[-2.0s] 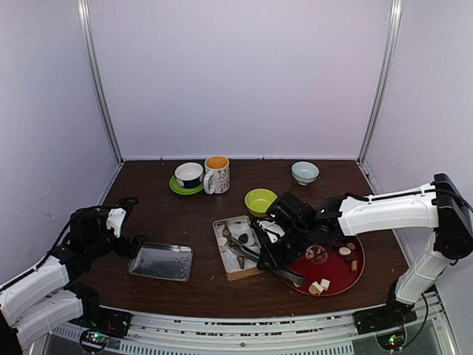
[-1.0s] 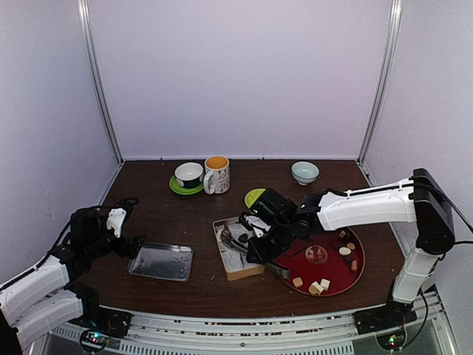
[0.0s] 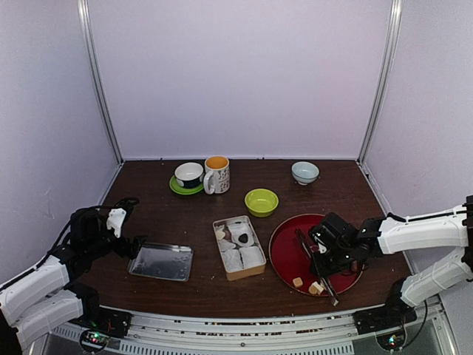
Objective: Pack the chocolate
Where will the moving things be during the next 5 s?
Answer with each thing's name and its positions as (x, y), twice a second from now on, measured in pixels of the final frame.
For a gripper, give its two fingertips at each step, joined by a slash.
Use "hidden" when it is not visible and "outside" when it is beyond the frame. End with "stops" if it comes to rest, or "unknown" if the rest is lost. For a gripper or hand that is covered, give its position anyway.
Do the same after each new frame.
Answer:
metal tongs: (318, 266) (316, 265) (316, 265) (322, 257) (335, 245) (346, 242) (346, 245) (345, 247) (340, 248) (338, 247) (337, 244)
white chocolate square: hidden hidden (333, 227) (333, 227) hidden (330, 228) (330, 228) (330, 227) (328, 226) (326, 223) (323, 220)
right gripper: (313, 270)/(324, 265) (310, 268)/(325, 264) (311, 273)/(327, 268) (317, 264)/(331, 259) (330, 252)/(343, 247) (340, 247)/(353, 242) (339, 249)/(352, 244) (339, 250)/(351, 245) (335, 250)/(345, 246) (333, 249)/(342, 245) (333, 247)/(342, 242)

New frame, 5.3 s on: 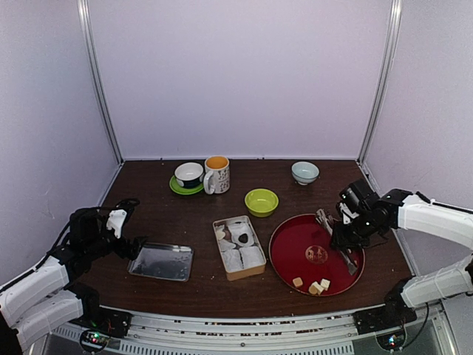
metal tongs: (337, 242) (319, 246) (298, 266) (292, 266) (282, 268) (274, 271) (272, 269) (282, 261) (311, 268) (336, 281) (336, 283)
white chocolate square: (321, 217) (289, 220) (258, 247) (253, 248) (241, 251) (234, 263) (234, 267) stops
right gripper: (333, 246)/(341, 240) (314, 251)/(322, 243) (294, 272)/(301, 262) (289, 273)/(295, 263) (278, 274)/(285, 263) (270, 278)/(276, 265) (267, 278)/(273, 263) (278, 269)/(284, 256) (305, 275)/(311, 262) (329, 288)/(335, 274) (328, 291)/(334, 276)

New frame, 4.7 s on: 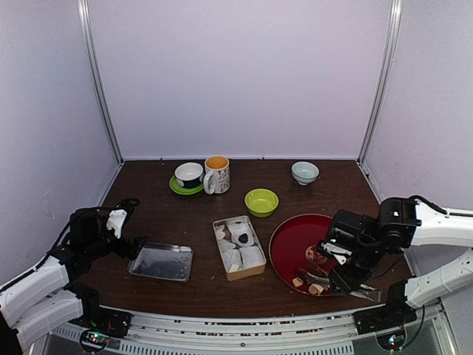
metal tongs: (338, 282) (334, 285) (335, 288) (330, 280) (325, 272) (324, 274) (324, 277) (324, 279) (324, 276) (321, 266) (304, 263)
caramel chocolate square: (298, 282) (298, 282) (298, 282) (293, 276) (289, 271) (289, 271) (289, 271) (290, 270) (289, 265) (284, 252) (264, 250)
right gripper: (330, 289)/(336, 274) (327, 292)/(331, 277) (328, 295)/(333, 280) (323, 287)/(328, 273) (318, 279)/(323, 265) (317, 282)/(322, 267) (316, 285)/(321, 268) (316, 286)/(321, 270) (317, 282)/(321, 269) (315, 272)/(319, 260) (297, 269)/(302, 257)

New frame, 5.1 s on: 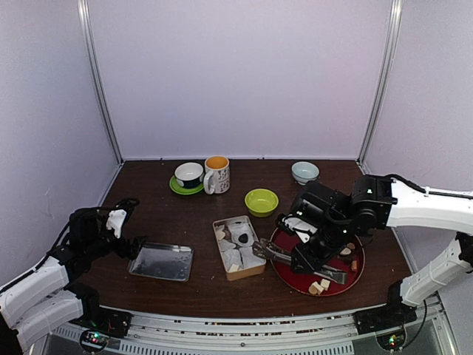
metal tongs: (299, 263) (296, 268) (311, 245) (324, 227) (322, 240) (315, 265) stops
caramel chocolate square: (258, 250) (256, 259) (256, 261) stops
left gripper: (135, 257)/(148, 237) (135, 257)/(148, 237) (135, 257)/(148, 237) (135, 257)/(148, 237) (135, 257)/(148, 237) (135, 257)/(148, 237) (128, 251)/(137, 229) (119, 241)/(125, 217) (114, 235)/(115, 213) (120, 247)/(119, 232) (129, 255)/(126, 242)
right gripper: (292, 268)/(297, 257) (288, 274)/(293, 260) (303, 250)/(312, 238) (315, 231)/(328, 222) (316, 246)/(328, 238) (308, 271)/(324, 268) (303, 258)/(320, 258) (299, 244)/(315, 248) (299, 234)/(311, 240) (303, 231)/(312, 240) (305, 232)/(313, 242)

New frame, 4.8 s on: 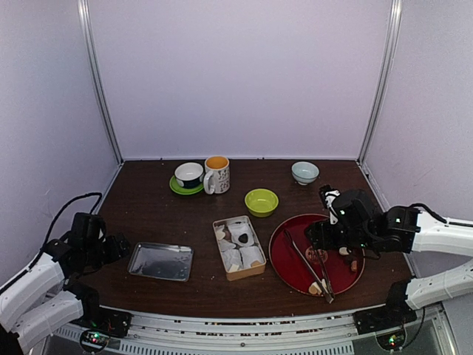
tin lid with bear print: (161, 262) (161, 262) (163, 262) (166, 254) (163, 220) (165, 195) (184, 188) (182, 182) (180, 182) (184, 184) (212, 188)
left gripper: (127, 253)/(125, 240) (132, 258)/(127, 246) (136, 259)/(134, 248) (142, 258)/(140, 253) (138, 227)/(137, 223) (137, 202)/(137, 199) (156, 191)/(155, 188) (156, 185)/(155, 182) (154, 184)/(153, 181) (153, 188)/(153, 183) (158, 197)/(160, 190)
right gripper: (305, 232)/(313, 242) (305, 233)/(313, 243) (305, 233)/(313, 243) (305, 234)/(313, 243) (294, 219)/(307, 233) (277, 203)/(290, 214) (239, 205)/(250, 214) (212, 206)/(221, 213) (206, 200)/(211, 206) (208, 200)/(211, 204) (236, 203)/(239, 207)

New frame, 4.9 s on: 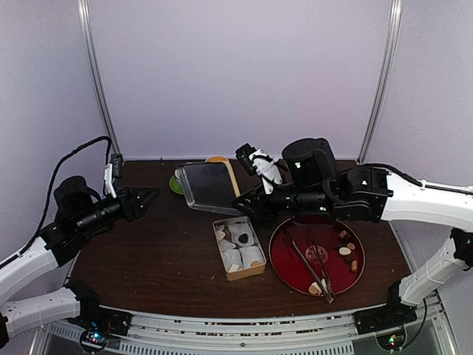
tin lid with bear print: (210, 188) (229, 189) (240, 214) (240, 235) (239, 245) stops
left gripper: (156, 196)/(159, 189) (168, 203)/(171, 197) (181, 208)/(184, 203) (190, 216)/(193, 212) (199, 225)/(201, 221) (204, 228)/(206, 224) (217, 238)/(219, 234) (221, 246)/(222, 243) (220, 247)/(221, 244) (218, 252)/(220, 248) (214, 253)/(216, 250)
right gripper: (233, 202)/(236, 206) (255, 209)/(258, 213) (258, 230)/(260, 234) (256, 250)/(258, 254) (256, 258)/(257, 265) (256, 252)/(259, 266) (260, 246)/(263, 261) (260, 244)/(268, 255) (255, 251)/(263, 259) (251, 261)/(257, 266) (252, 252)/(257, 257)

